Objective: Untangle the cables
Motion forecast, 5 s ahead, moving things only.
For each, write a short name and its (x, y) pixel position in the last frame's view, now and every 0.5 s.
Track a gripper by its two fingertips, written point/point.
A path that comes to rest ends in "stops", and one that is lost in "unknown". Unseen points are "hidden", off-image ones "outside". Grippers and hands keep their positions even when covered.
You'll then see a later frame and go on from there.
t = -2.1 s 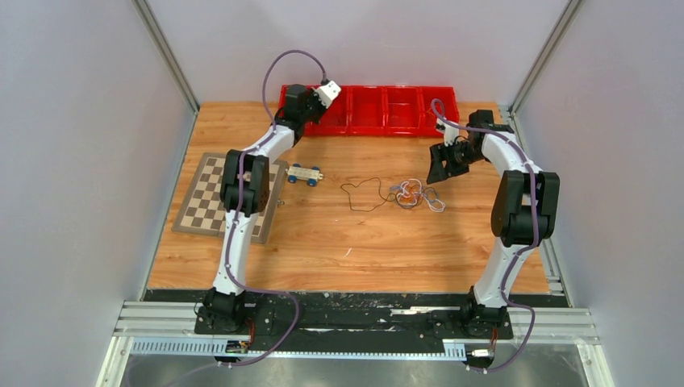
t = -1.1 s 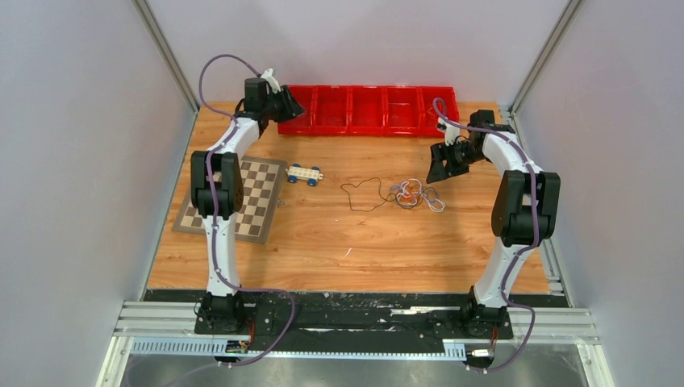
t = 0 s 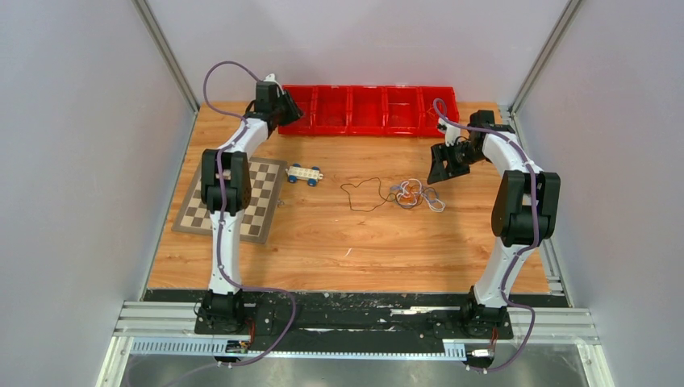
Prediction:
robot's left gripper: (298, 116)/(304, 114) (303, 117)/(306, 116) (301, 119)/(308, 115) (306, 116)/(309, 115) (303, 110)/(310, 114) (313, 114)/(317, 120) (314, 119)/(314, 119) (314, 118)/(314, 118) (314, 119)/(315, 121) (314, 118)/(314, 118) (333, 105)/(333, 105)

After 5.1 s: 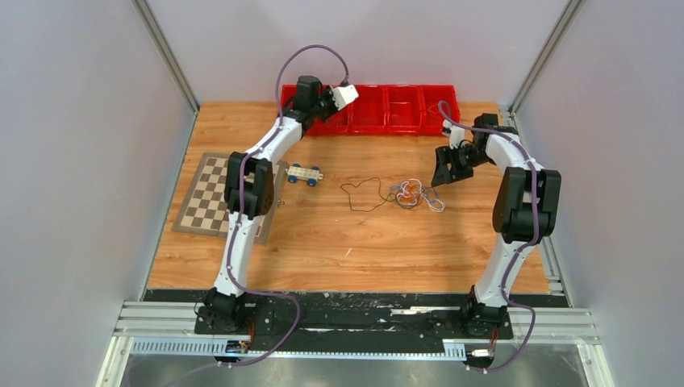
robot's left gripper: (336, 105)/(336, 105) (325, 117)/(329, 127) (322, 111)/(325, 121) (326, 120)/(326, 120) (342, 108)/(342, 108) (349, 103)/(349, 103) (350, 104)/(350, 104) (334, 115)/(334, 115) (325, 100)/(338, 119) (324, 119)/(332, 142) (376, 170)/(381, 191)
robot's right gripper: (433, 185)/(445, 182) (434, 184)/(446, 182) (433, 186)/(446, 183) (434, 185)/(446, 183) (433, 186)/(446, 185) (435, 187)/(448, 186) (436, 187)/(448, 186) (436, 187)/(448, 185) (435, 186)/(448, 185) (433, 181)/(446, 179) (417, 187)/(429, 183)

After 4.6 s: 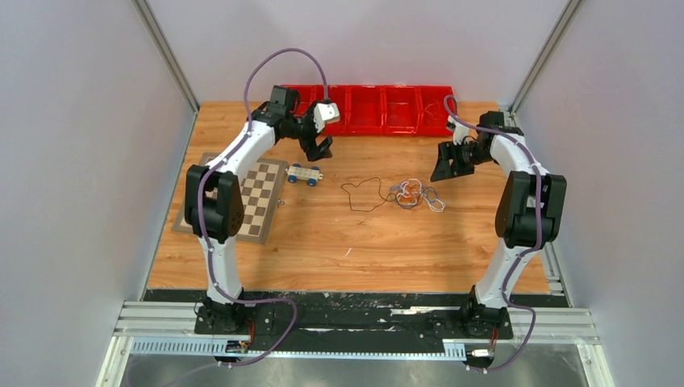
thin dark brown cable: (374, 193) (374, 193) (374, 194) (375, 197) (364, 186) (346, 171) (345, 164) (339, 132) (333, 100) (319, 78) (296, 60)
blue-purple cable: (411, 197) (411, 197) (411, 197) (410, 197) (386, 196) (360, 196) (360, 198) (365, 199) (371, 200) (374, 201) (377, 203)
white cable: (420, 196) (420, 196) (420, 196) (419, 196) (404, 199) (364, 208) (361, 209) (362, 209) (363, 209) (368, 210) (377, 214)
thin orange cable: (408, 196) (408, 196) (408, 196) (408, 196) (397, 197) (364, 203) (363, 205) (365, 206) (368, 208) (372, 209) (380, 210)
robot's left gripper: (326, 133)/(333, 155) (378, 168)/(384, 187) (375, 196)/(382, 207) (381, 206)/(384, 209) (360, 190)/(360, 190) (346, 172)/(346, 172) (349, 168)/(349, 168) (334, 126)/(334, 126) (324, 77)/(324, 77) (324, 55)/(324, 55) (291, 13)/(291, 13)
robot's right gripper: (431, 180)/(444, 177) (417, 188)/(429, 184) (418, 193)/(430, 189) (419, 198)/(431, 195) (429, 197)/(440, 194) (414, 195)/(430, 187) (353, 196)/(361, 175) (353, 201)/(355, 199) (370, 207)/(373, 205) (381, 212)/(382, 212) (390, 212)/(390, 212)

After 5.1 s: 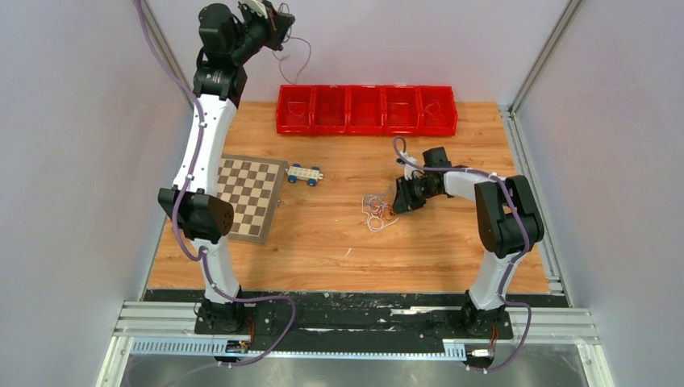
thin dark brown cable: (292, 57) (311, 73) (324, 86) (331, 96) (331, 100) (330, 104) (331, 106) stops
blue-purple cable: (377, 203) (389, 201) stops
robot's left gripper: (293, 16)/(293, 16) (314, 57)/(314, 57) (329, 80)/(329, 80) (329, 84)/(329, 84) (322, 92)/(322, 92) (326, 91)/(326, 91) (336, 93)/(336, 93) (329, 94)/(344, 95) (316, 86)/(335, 93) (306, 127)/(318, 130) (302, 115)/(308, 117)
robot's right gripper: (391, 212)/(394, 212) (388, 205)/(405, 198) (399, 198)/(419, 193) (415, 188)/(436, 186) stops

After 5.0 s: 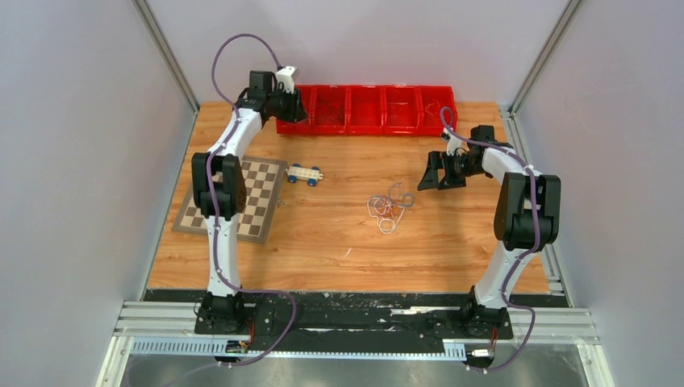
blue-purple cable: (392, 199) (392, 199) (392, 199) (392, 199) (392, 199) (391, 200) (386, 201) (380, 202) (388, 173) (400, 141) (404, 117)
white cable: (386, 215) (386, 215) (386, 215) (386, 215) (386, 215) (384, 215) (378, 217) (374, 218) (359, 221) (338, 225) (327, 225)
thin orange cable: (387, 210) (387, 210) (387, 210) (387, 210) (387, 210) (385, 210) (379, 212) (375, 213) (359, 216) (340, 221) (329, 221)
robot's left gripper: (301, 115)/(307, 117) (307, 124)/(311, 125) (319, 114)/(319, 114) (328, 113)/(337, 116) (305, 83)/(327, 92) (302, 153)/(319, 165) (350, 199)/(356, 208) (364, 198)/(372, 210) (368, 200)/(368, 200) (323, 216)/(323, 216) (322, 207)/(322, 207)
robot's right gripper: (418, 188)/(437, 188) (419, 188)/(437, 188) (419, 188)/(437, 188) (419, 185)/(438, 184) (419, 188)/(437, 184) (388, 206)/(401, 199) (382, 201)/(382, 200) (379, 201)/(380, 200) (376, 178)/(376, 178) (405, 129)/(405, 128) (405, 102)/(405, 102)

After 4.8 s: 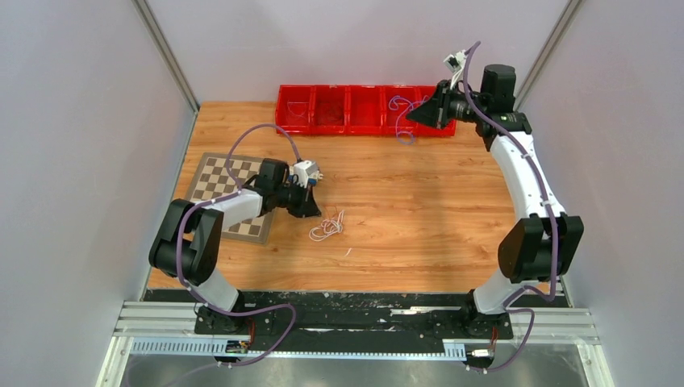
white cable: (327, 227) (328, 223) (328, 220) (346, 206) (346, 203) (352, 201) (367, 196) (389, 192) (416, 182) (414, 186) (407, 206)
thin orange cable: (329, 223) (330, 217) (331, 211) (346, 194) (342, 197) (341, 193) (342, 189) (330, 185) (297, 180) (291, 180) (304, 190)
robot's left gripper: (321, 214)/(321, 214) (325, 201)/(325, 201) (330, 195)/(330, 195) (345, 178)/(345, 178) (324, 197)/(333, 199) (324, 201)/(334, 201) (323, 198)/(323, 198) (288, 175)/(288, 175) (267, 172)/(267, 172) (281, 178)/(281, 178) (284, 182)/(284, 182)
robot's right gripper: (406, 116)/(407, 115) (399, 90)/(399, 90) (392, 109)/(406, 105) (397, 151)/(411, 142) (371, 200)/(383, 193) (349, 208)/(359, 201) (379, 213)/(379, 213) (443, 190)/(444, 190) (463, 173)/(464, 173) (428, 155)/(429, 155) (410, 193)/(425, 184)

